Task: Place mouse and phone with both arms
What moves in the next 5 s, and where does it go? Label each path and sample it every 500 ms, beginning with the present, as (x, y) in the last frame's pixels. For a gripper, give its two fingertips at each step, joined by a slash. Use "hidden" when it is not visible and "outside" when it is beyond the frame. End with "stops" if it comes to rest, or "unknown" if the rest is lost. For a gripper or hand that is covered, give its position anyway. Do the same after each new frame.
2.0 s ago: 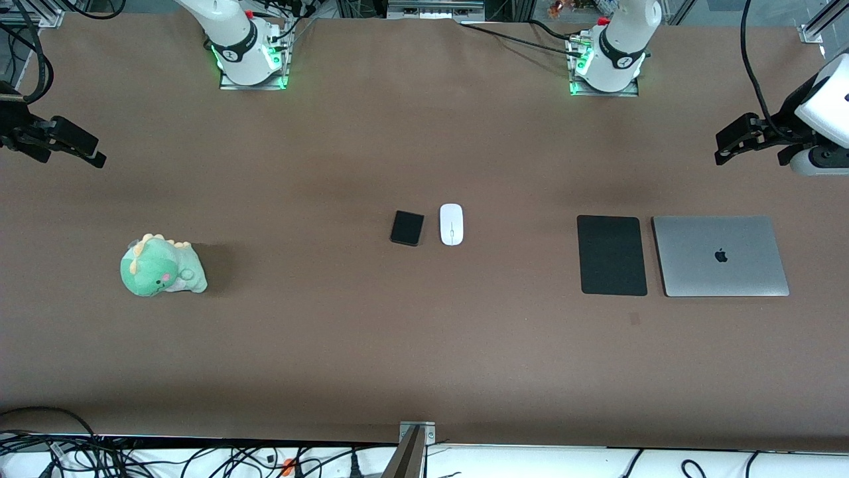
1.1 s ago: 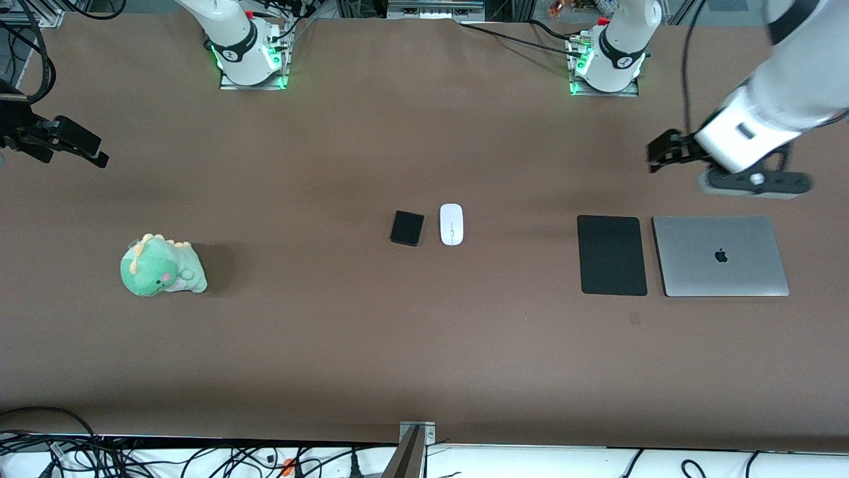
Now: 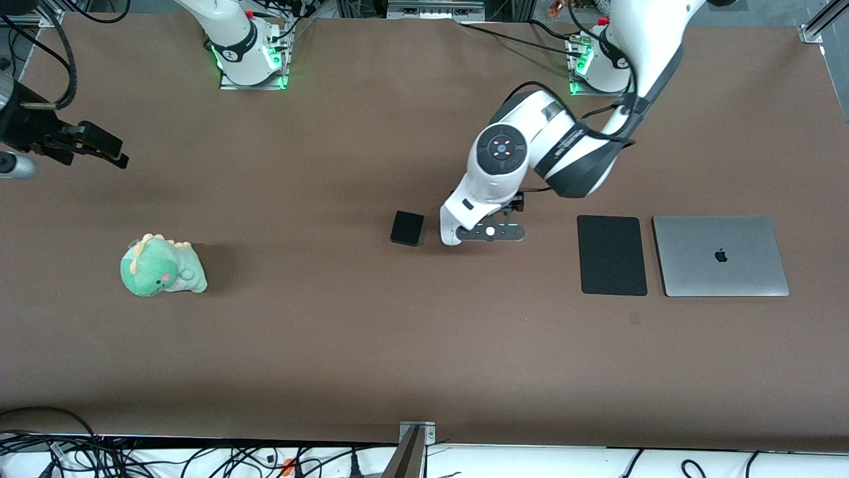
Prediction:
white computer mouse: (451, 224) hidden hidden hidden hidden hidden hidden hidden hidden (613, 259) (614, 255)
robot's left gripper: (464, 209)/(504, 210) (441, 218)/(477, 216) (434, 222)/(469, 218) (434, 227)/(467, 222) (434, 227)/(462, 223) (440, 231)/(462, 228) (476, 240)/(499, 234) (536, 253)/(562, 248) (587, 260)/(613, 257) (605, 264)/(629, 262) (601, 259)/(624, 257)
robot's right gripper: (73, 161)/(123, 164) (114, 171)/(162, 173) (137, 186)/(182, 189) (140, 191)/(185, 195) (141, 191)/(186, 195) (141, 191)/(186, 195) (161, 191)/(205, 197) (245, 209)/(286, 219) (331, 228)/(369, 238) (387, 231)/(421, 238) (391, 231)/(425, 237)

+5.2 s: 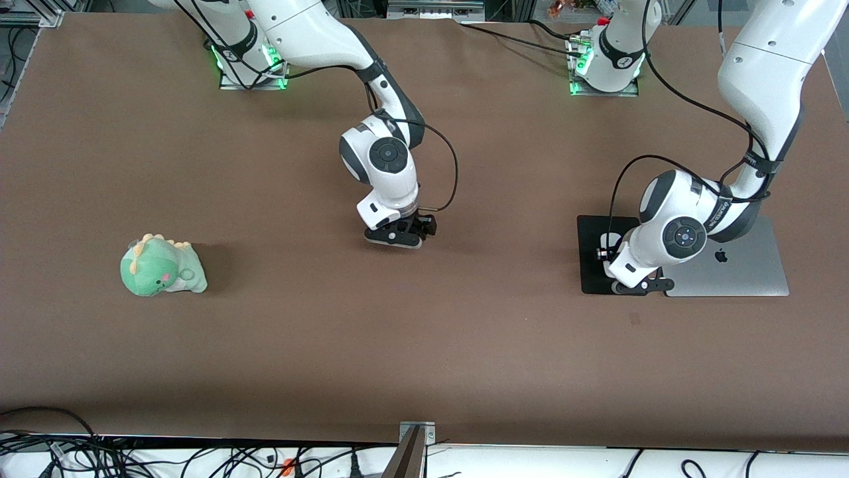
small black phone: (407, 228) (407, 228) (404, 230) (351, 261) (274, 276) (250, 275) stops
robot's left gripper: (601, 257)/(623, 255) (601, 256)/(624, 254) (599, 256)/(627, 253) (616, 269)/(653, 264) (676, 270)/(722, 259) (715, 245)/(768, 234) (747, 209)/(804, 202) (732, 176)/(791, 170) (734, 159)/(793, 152) stops
robot's right gripper: (390, 231)/(423, 237) (392, 233)/(421, 237) (384, 231)/(411, 235) (330, 265)/(360, 268) (262, 284)/(292, 286) (235, 281)/(264, 280) (230, 281)/(265, 280) (228, 278)/(264, 277) (202, 282)/(239, 283) (144, 240)/(183, 242) (84, 178)/(129, 180)

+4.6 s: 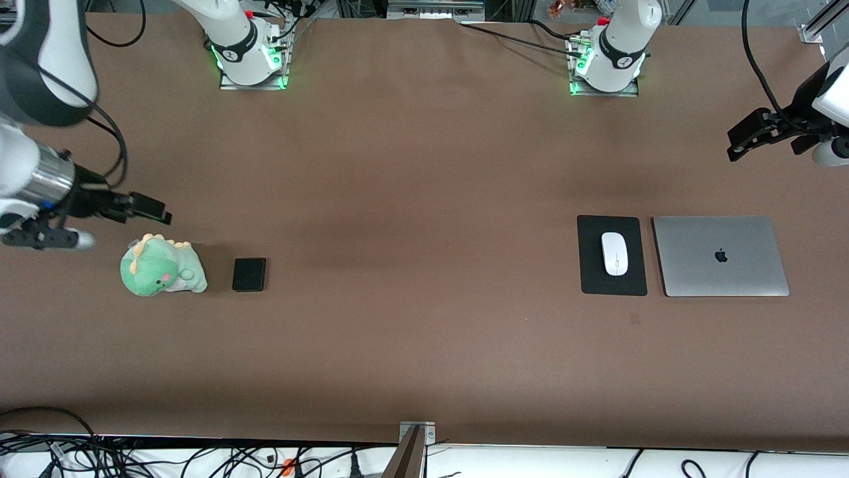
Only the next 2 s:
robot's right gripper: (129, 221)/(169, 222) (71, 165)/(117, 166) (63, 145)/(112, 149) (65, 148)/(114, 151) (65, 159)/(115, 163)

